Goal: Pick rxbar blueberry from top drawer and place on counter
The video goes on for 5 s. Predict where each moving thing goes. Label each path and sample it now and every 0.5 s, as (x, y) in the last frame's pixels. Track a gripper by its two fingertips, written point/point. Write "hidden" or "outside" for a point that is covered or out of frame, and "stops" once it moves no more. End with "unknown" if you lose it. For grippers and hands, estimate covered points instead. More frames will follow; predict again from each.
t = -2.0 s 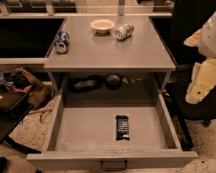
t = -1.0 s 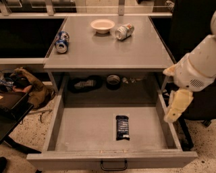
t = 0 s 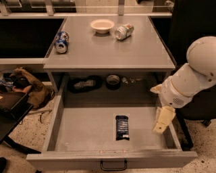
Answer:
robot gripper with yellow fingers: (157, 132)/(151, 90) (146, 137)/(141, 95) (139, 139)/(136, 98) (134, 141)/(132, 100) (126, 143)/(124, 103) (120, 144)/(119, 106) (119, 142)/(118, 105) (119, 139)/(120, 104) (121, 143)/(123, 107) (123, 147)/(125, 110) (121, 149)/(122, 112)

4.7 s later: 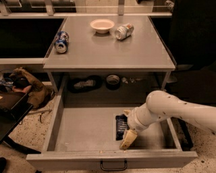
dark blue rxbar blueberry: (123, 128) (123, 128) (122, 128) (122, 129) (121, 129) (124, 126) (125, 117) (124, 104) (123, 94) (119, 78) (118, 67)
robot gripper with yellow fingers: (122, 148)/(124, 111) (121, 149)/(121, 112) (119, 146)/(119, 114) (117, 141)/(117, 116) (115, 137)/(115, 118) (118, 122)/(118, 115) (118, 109)/(117, 106) (118, 96)/(117, 93) (117, 86)/(116, 82) (113, 70)/(112, 67) (112, 60)/(111, 56)

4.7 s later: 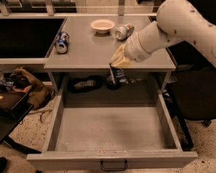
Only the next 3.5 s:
dark blue rxbar blueberry: (117, 72) (118, 64) (119, 57) (120, 53) (120, 55) (120, 56) (120, 56) (121, 59)
robot gripper with yellow fingers: (112, 65)/(111, 62) (112, 57)/(111, 54) (113, 50)/(113, 46) (114, 47)/(113, 42) (114, 50)/(113, 46) (114, 50)/(113, 46) (114, 50)/(113, 46) (113, 58)/(115, 39)

